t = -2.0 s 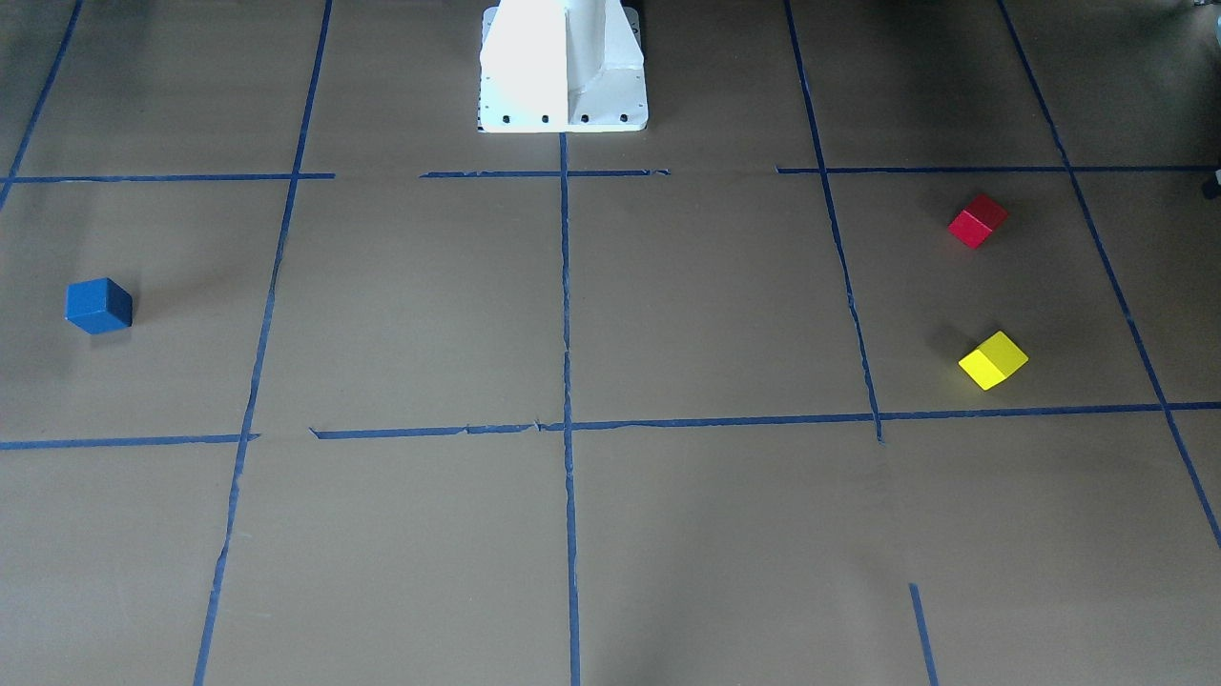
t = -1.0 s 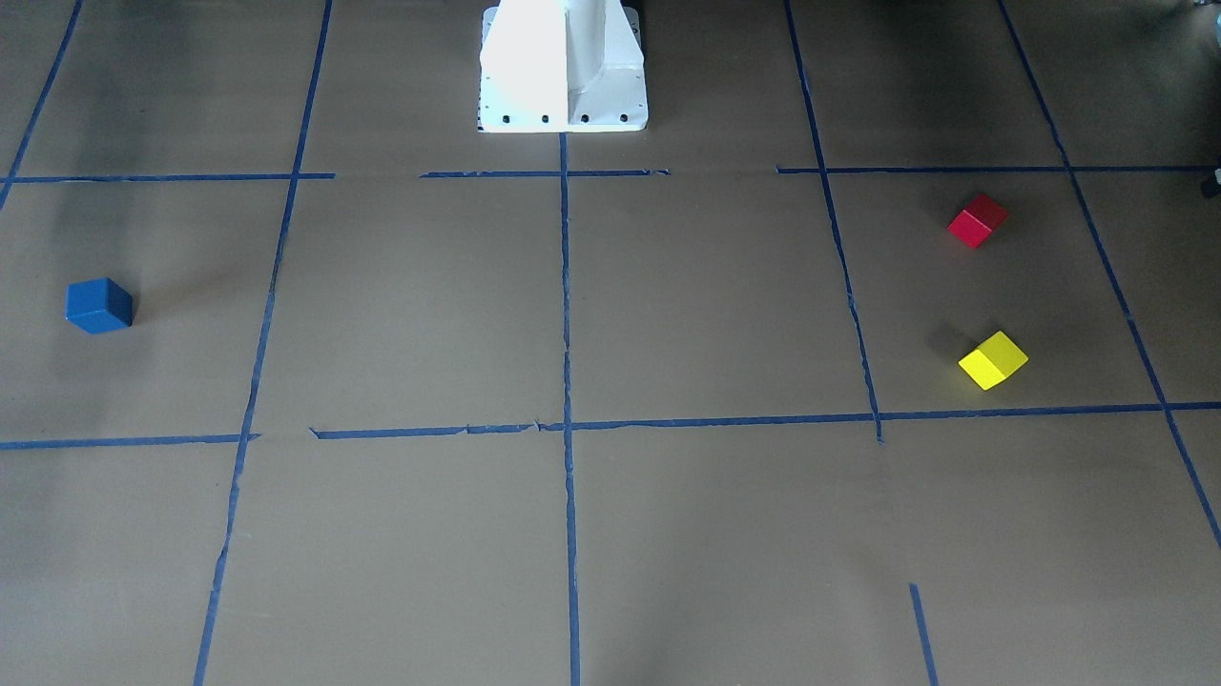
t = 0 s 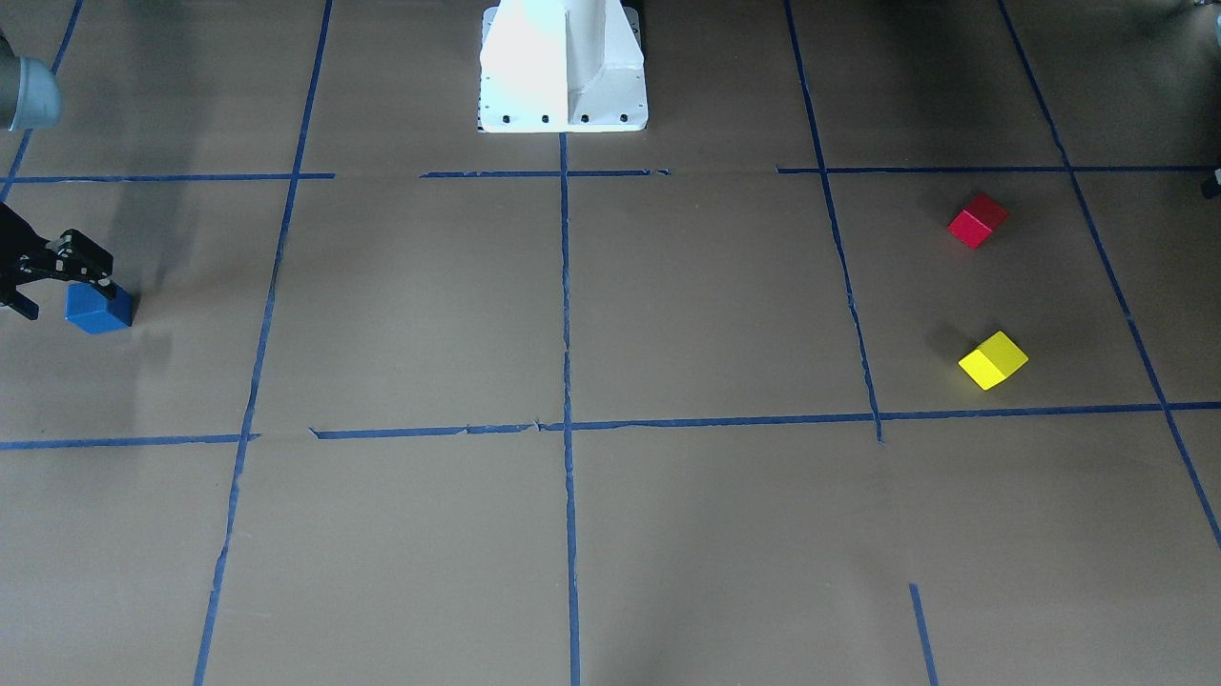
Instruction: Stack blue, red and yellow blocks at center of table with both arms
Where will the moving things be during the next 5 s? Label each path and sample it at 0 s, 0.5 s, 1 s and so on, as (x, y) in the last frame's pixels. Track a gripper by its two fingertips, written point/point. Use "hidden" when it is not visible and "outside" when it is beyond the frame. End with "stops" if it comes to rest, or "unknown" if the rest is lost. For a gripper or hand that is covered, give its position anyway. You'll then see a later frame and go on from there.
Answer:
blue block: (99, 305) (100, 305) (101, 307) (236, 320) (407, 311) (555, 292) (564, 296) stops
robot's left gripper: outside/(1204, 192) outside/(1204, 192) outside/(1204, 193) outside/(1204, 192) outside/(1204, 193) outside/(1204, 193) outside/(1204, 193) outside/(1204, 194) outside/(1206, 196) outside/(1216, 214) outside
robot's right gripper: (111, 295)/(39, 314) (128, 296)/(59, 314) (130, 304)/(90, 314) (227, 320)/(187, 329) (454, 313)/(414, 315) (579, 292)/(541, 291) (589, 299)/(543, 298) (601, 294)/(535, 296) (468, 332)/(390, 341) (156, 347)/(63, 377) outside

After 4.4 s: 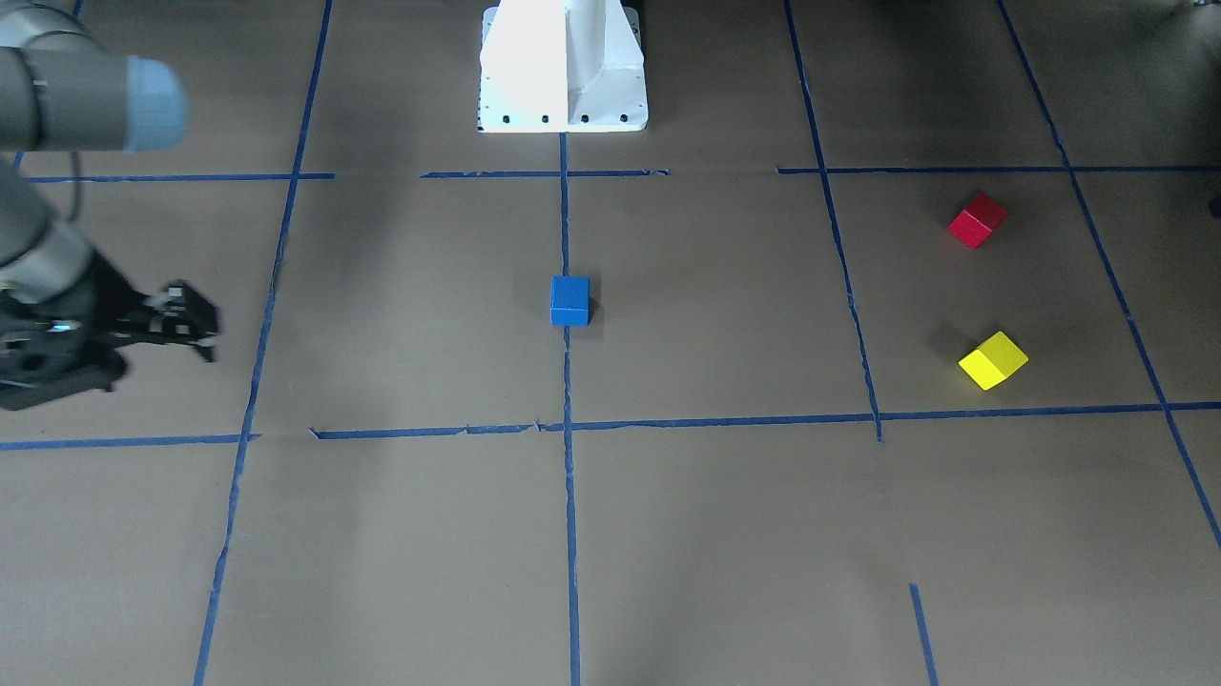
red block: (977, 221) (977, 221) (977, 221) (977, 221) (977, 221) (977, 221) (977, 221) (977, 221) (948, 221) (899, 224) (773, 245)
robot's left gripper: outside/(1214, 211) outside outside/(1185, 231) (1131, 255)/(1067, 221) (1056, 242)/(1000, 207) (1023, 225)/(972, 189) (1004, 238)/(954, 203) (991, 244)/(948, 212) (969, 235)/(939, 217) (907, 241)/(873, 229) (756, 241)/(717, 236)
robot's right gripper: (209, 353)/(117, 380) outside outside stops

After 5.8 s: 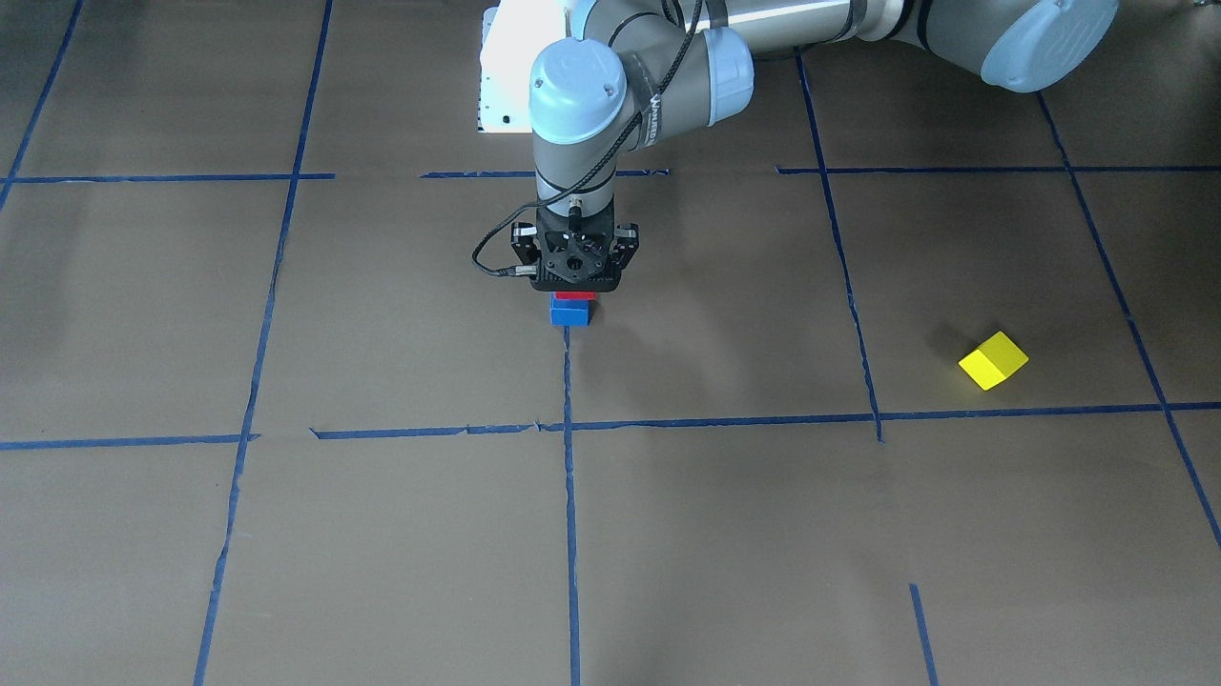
robot's left gripper: (594, 285)/(552, 285) (585, 285)/(546, 284) (583, 285)/(544, 283) (585, 290)/(546, 288) (587, 293)/(547, 291) (588, 295)/(547, 292) (597, 297)/(530, 290) (689, 311)/(616, 297) (923, 355)/(851, 327) (1030, 367)/(965, 326) (1035, 372)/(977, 328)

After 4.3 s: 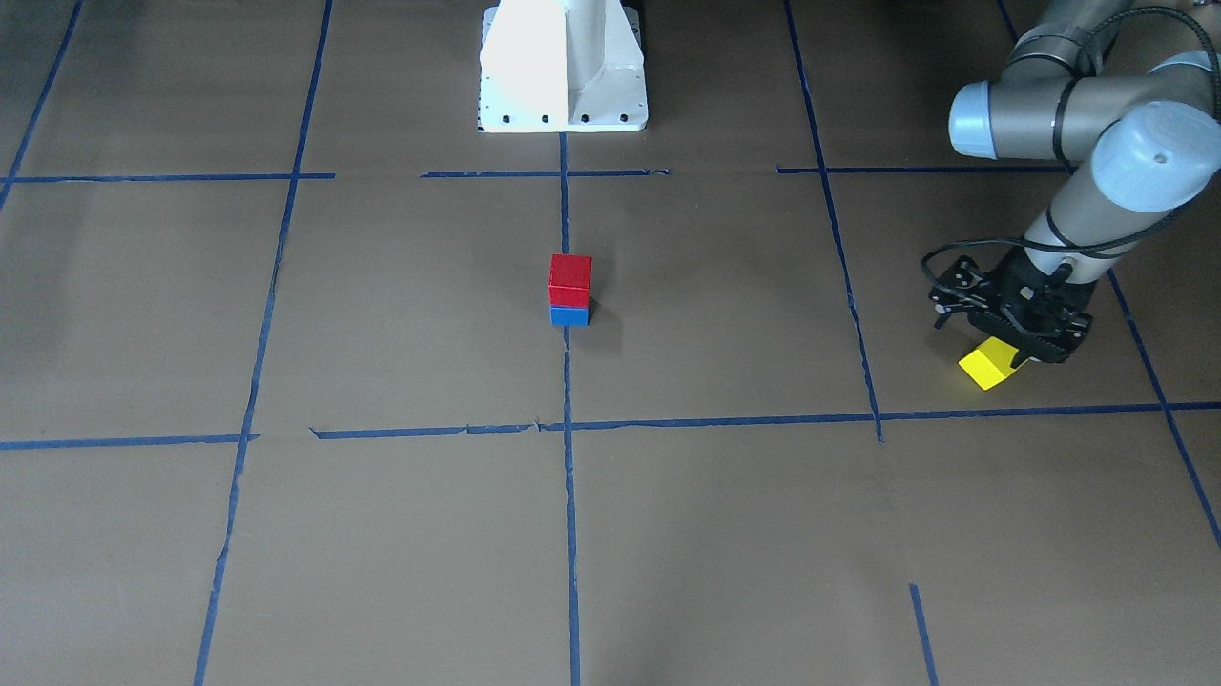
yellow block: (992, 360) (992, 360) (992, 360) (982, 356) (958, 350) (895, 340) (796, 317) (693, 293) (589, 269) (571, 263) (570, 261)
robot's left gripper: (1007, 363)/(936, 328) (1037, 371)/(977, 328) (1026, 369)/(971, 326) (1010, 372)/(958, 330) (984, 371)/(952, 347) (920, 352)/(879, 340) (746, 312)/(704, 312) (635, 275)/(592, 277) (593, 277)/(550, 279) stops

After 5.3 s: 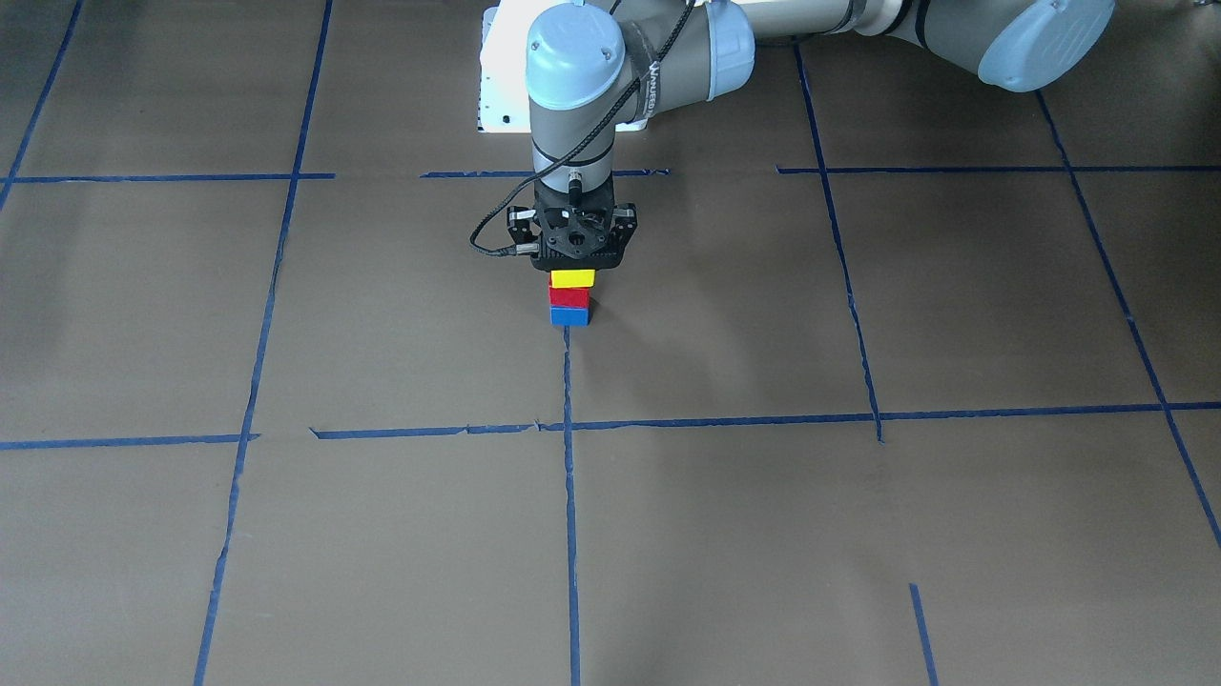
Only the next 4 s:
robot's left gripper: (591, 272)/(548, 273) (599, 261)/(530, 262) (662, 253)/(585, 248) (918, 303)/(836, 291) (1217, 302)/(1133, 283) outside/(1217, 229) outside/(1219, 210) outside outside

